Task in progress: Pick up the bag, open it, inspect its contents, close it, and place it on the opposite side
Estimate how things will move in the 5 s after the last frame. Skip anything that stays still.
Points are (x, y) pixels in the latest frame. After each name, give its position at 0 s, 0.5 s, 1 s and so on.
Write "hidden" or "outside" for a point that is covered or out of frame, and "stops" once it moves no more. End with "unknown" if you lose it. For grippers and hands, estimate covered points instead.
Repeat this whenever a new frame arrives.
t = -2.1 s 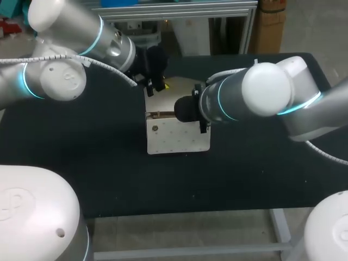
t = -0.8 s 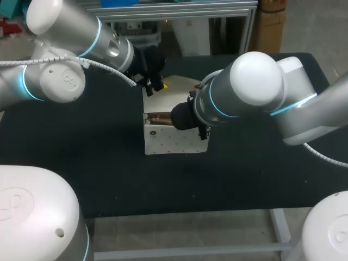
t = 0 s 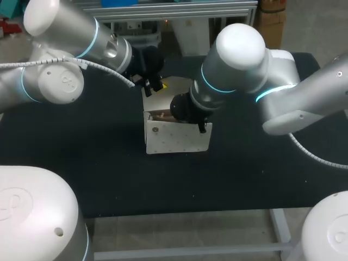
robot's right gripper: (190, 118) (188, 119) (188, 120) (188, 120) (187, 119) (187, 115) (191, 102) (196, 99) (206, 109) (206, 126) (206, 137)

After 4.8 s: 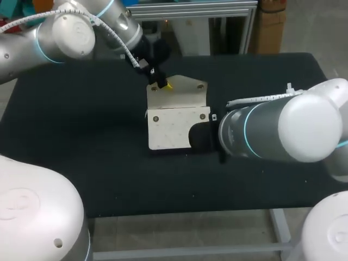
white studded handbag: (178, 114) (177, 117) (177, 119) (178, 121) (179, 127) (179, 131) (179, 133) (179, 134) (178, 136) (178, 138) (177, 140)
robot's left gripper: (168, 85) (167, 90) (166, 91) (168, 95) (170, 101) (171, 106) (173, 109) (172, 109) (172, 111) (172, 113) (172, 117)
robot's right gripper: (205, 134) (206, 140) (206, 140) (203, 158) (206, 167) (207, 163) (205, 156) (203, 155) (202, 153) stops

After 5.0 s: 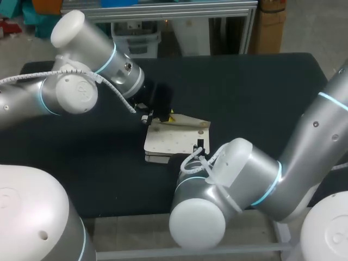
robot's left gripper: (172, 117) (170, 125) (169, 134) (168, 133) (165, 124) (167, 122) (166, 136) (166, 140) (164, 138) (163, 129) (161, 120)

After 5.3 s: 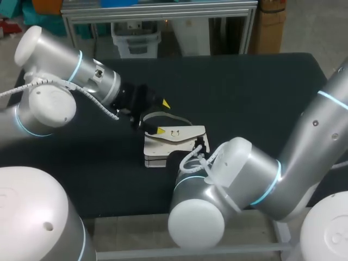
robot's left gripper: (163, 118) (160, 115) (153, 117) (152, 117) (150, 116) (142, 118) (140, 118) (140, 118) (136, 116) (134, 114) (135, 113)
robot's right gripper: (199, 149) (200, 140) (206, 135) (204, 139) (206, 138) (213, 138) (223, 130) (223, 131) (224, 127) (223, 124) (223, 124)

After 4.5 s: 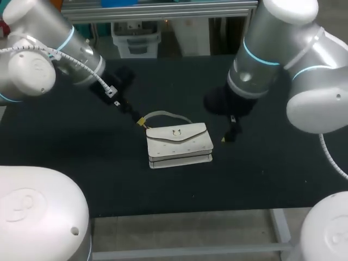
robot's left gripper: (134, 114) (135, 113) (138, 110) (137, 110) (138, 112) (141, 117) (140, 125) (142, 129) (143, 129) stops
robot's right gripper: (223, 124) (223, 124) (233, 113) (238, 111) (238, 113) (231, 115) (230, 125) (224, 127) (223, 128) (220, 126) (212, 127)

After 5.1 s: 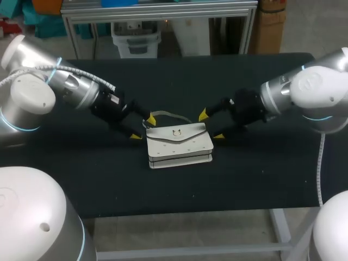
robot's left gripper: (145, 128) (146, 130) (147, 132) (149, 131) (149, 135) (153, 135) (153, 134) (153, 134) (153, 134) (154, 132) (151, 134)
robot's right gripper: (211, 127) (205, 129) (204, 130) (205, 129) (205, 129) (205, 132) (204, 133) (205, 132) (204, 132) (206, 128) (206, 127)

